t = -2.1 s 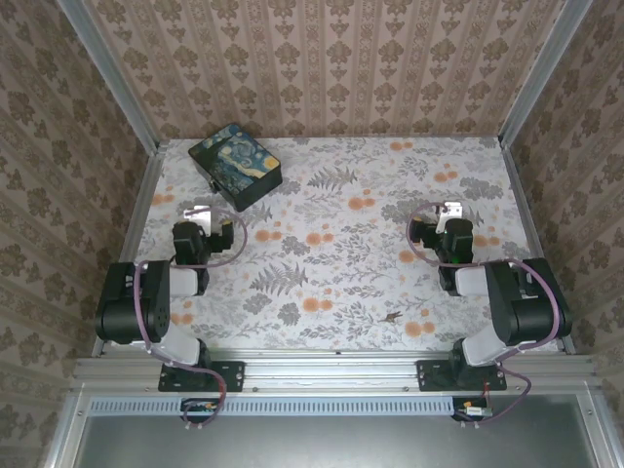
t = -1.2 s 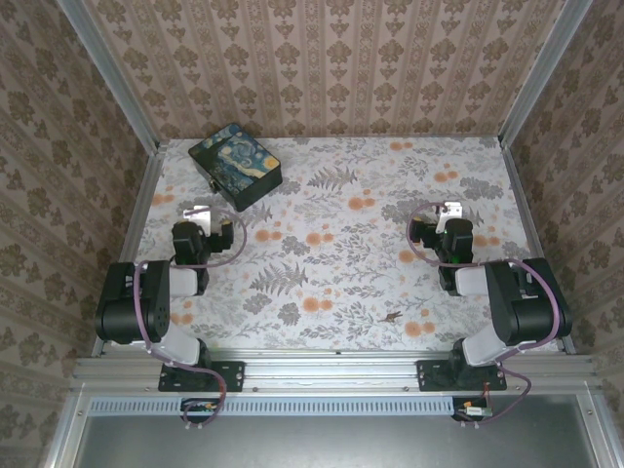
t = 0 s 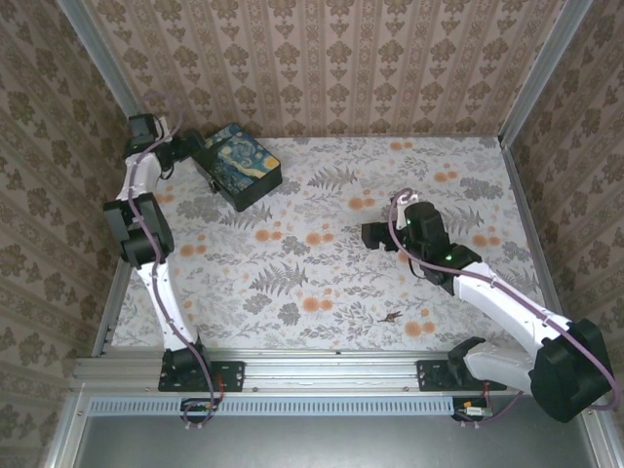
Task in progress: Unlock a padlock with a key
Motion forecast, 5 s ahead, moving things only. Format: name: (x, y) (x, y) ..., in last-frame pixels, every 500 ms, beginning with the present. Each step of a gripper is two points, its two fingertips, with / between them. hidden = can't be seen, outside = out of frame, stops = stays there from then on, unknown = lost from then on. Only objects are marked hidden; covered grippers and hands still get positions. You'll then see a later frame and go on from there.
Starry Night tin box: (235, 166) (251, 170) (288, 179) (288, 179) (293, 183) (320, 200) (348, 212) (342, 208) (337, 204) stops
small metal padlock: (214, 186) (228, 190) (264, 201) (264, 201) (270, 205) (304, 226) (342, 242) (336, 238) (330, 234) stops
robot's left gripper: (178, 156)/(200, 140) (198, 150)/(216, 138) (249, 170)/(267, 167) (219, 149)/(238, 140) (251, 159)/(266, 148) (279, 193)/(296, 185) (302, 212)/(321, 207) (292, 205)/(312, 197) (268, 204)/(293, 198) (275, 225)/(304, 228) (283, 236)/(311, 239)
robot's right gripper: (367, 224)/(400, 219) (360, 235)/(393, 228) (360, 236)/(393, 229) (360, 236)/(393, 232) (360, 237)/(393, 234) (360, 228)/(392, 232) (367, 216)/(395, 226) (351, 202)/(375, 212) (361, 200)/(386, 209) (392, 274)/(406, 280) (391, 312)/(404, 320)

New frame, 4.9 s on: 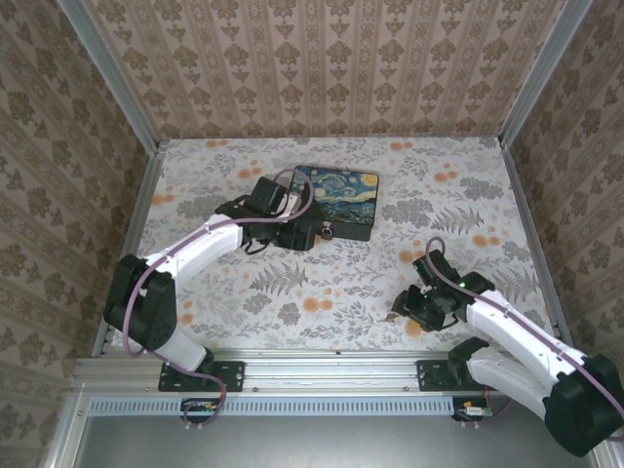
small keys on a ring: (391, 317) (391, 317) (391, 318) (389, 316) (382, 301) (365, 272) (345, 250) (343, 249) (342, 247) (340, 245) (338, 242)
robot's left gripper: (281, 235)/(310, 239) (284, 236)/(312, 240) (284, 235)/(312, 240) (285, 229)/(313, 234) (291, 225)/(319, 230) (320, 233)/(337, 234) (335, 237)/(341, 237) (337, 237)/(340, 237) (338, 238)/(338, 238) (334, 234)/(334, 234) (334, 228)/(334, 228)
robot's right gripper: (395, 311)/(408, 320) (383, 313)/(396, 321) (385, 314)/(393, 319) (386, 309)/(390, 311) (385, 298)/(386, 298) (362, 270)/(363, 270) (343, 245)/(343, 245) (343, 246)/(343, 245) (344, 245)/(344, 245) (346, 241)/(351, 238) (340, 235)/(346, 232)

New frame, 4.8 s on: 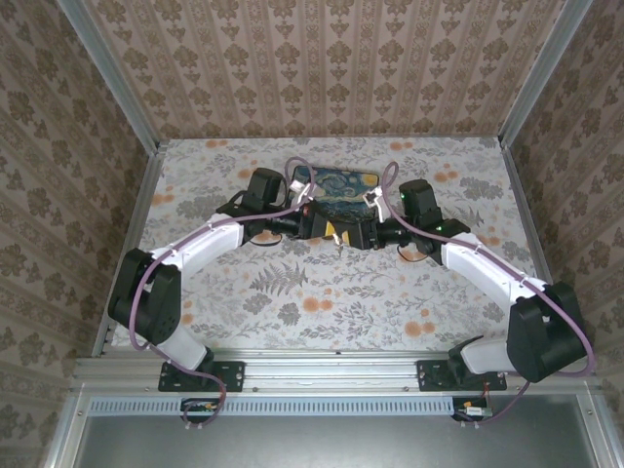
robot's right gripper: (343, 236)/(350, 232) (338, 235)/(344, 232) (336, 237)/(341, 235) (337, 238)/(337, 238) (337, 238)/(338, 238) (337, 238)/(338, 238) (336, 240)/(336, 240) stops

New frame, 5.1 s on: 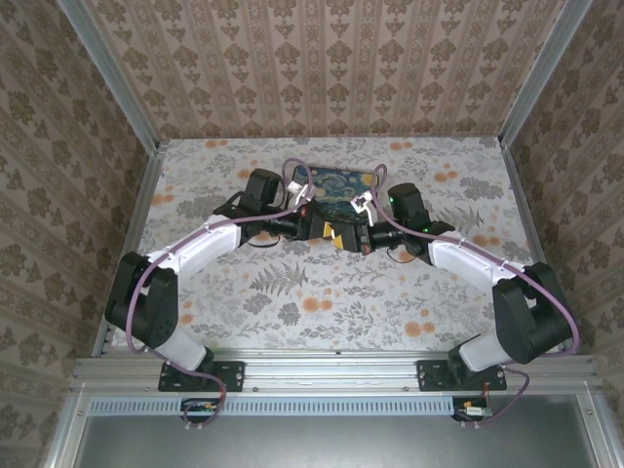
small keys on a ring: (335, 242) (336, 243) (336, 242) (334, 234) (334, 231) (333, 229) (332, 227) (333, 233) (333, 239) (334, 241) (340, 233)
robot's left gripper: (331, 232)/(332, 232) (332, 229)/(332, 229) (330, 226)/(330, 226) (329, 223)/(330, 223) (329, 218)/(329, 217) (329, 215)/(330, 215) (329, 216)/(329, 215) (323, 222)/(328, 219) (329, 226)/(332, 224) (331, 229)/(332, 229) (336, 222)/(336, 222)
robot's right gripper: (334, 242)/(334, 242) (332, 243)/(337, 241) (334, 236)/(340, 234) (333, 226)/(338, 225) (333, 228)/(338, 228) (333, 227)/(335, 227) (334, 226)/(334, 226) (335, 232)/(335, 232) (335, 238)/(335, 238) (335, 238)/(335, 238) (340, 233)/(345, 234)

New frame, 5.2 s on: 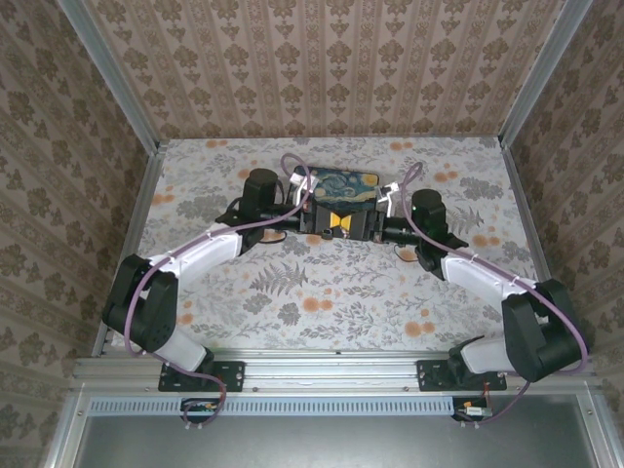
small keys on a ring: (343, 227) (344, 225) (346, 223) (346, 222) (345, 221) (343, 219) (342, 217) (347, 220) (362, 230) (376, 240) (381, 244)
robot's left gripper: (340, 220)/(340, 220) (341, 215)/(341, 215) (340, 211)/(340, 211) (340, 208)/(341, 208) (339, 207)/(339, 207) (338, 207)/(338, 206) (338, 204)/(338, 204) (337, 205)/(338, 203) (312, 221)/(327, 218) (314, 243)/(336, 245) (320, 238)/(339, 239)
robot's right gripper: (342, 222)/(348, 224) (345, 214)/(349, 216) (347, 215)/(349, 216) (346, 214)/(349, 216) (346, 214)/(348, 215) (344, 216)/(345, 217) (344, 215)/(344, 215) (343, 215)/(344, 215) (358, 227)/(358, 227) (383, 241)/(383, 241) (384, 245)/(384, 245)

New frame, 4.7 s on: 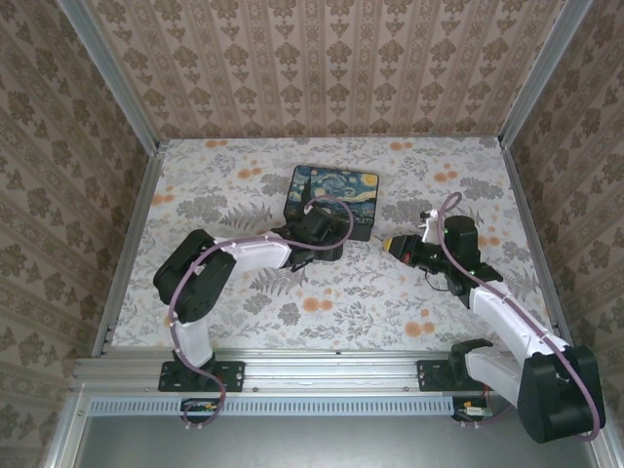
Starry Night tin box: (332, 202) (333, 201) (333, 200) (333, 199) (334, 199) (334, 199) (334, 201) (332, 217) (328, 243) stops
small keys on a ring: (382, 244) (380, 244) (380, 246) (382, 249) (383, 251) (383, 250) (385, 249) (390, 246) (391, 242) (379, 246) (335, 272)
robot's left gripper: (316, 243)/(338, 244) (322, 238)/(336, 239) (329, 235)/(334, 236) (318, 238)/(338, 240) (324, 235)/(340, 236) (326, 229)/(337, 229) (324, 236)/(333, 237) (318, 230)/(327, 231) (326, 227)/(332, 227) (316, 215)/(332, 214) (288, 177)/(304, 173)
robot's right gripper: (385, 243)/(385, 243) (383, 244)/(383, 244) (383, 248)/(383, 248) (386, 252)/(386, 252) (387, 251)/(388, 251) (386, 250)/(386, 250) (387, 252)/(387, 252) (392, 243)/(393, 243) (396, 239)/(396, 239) (383, 248)/(383, 248) (331, 279)/(331, 279)

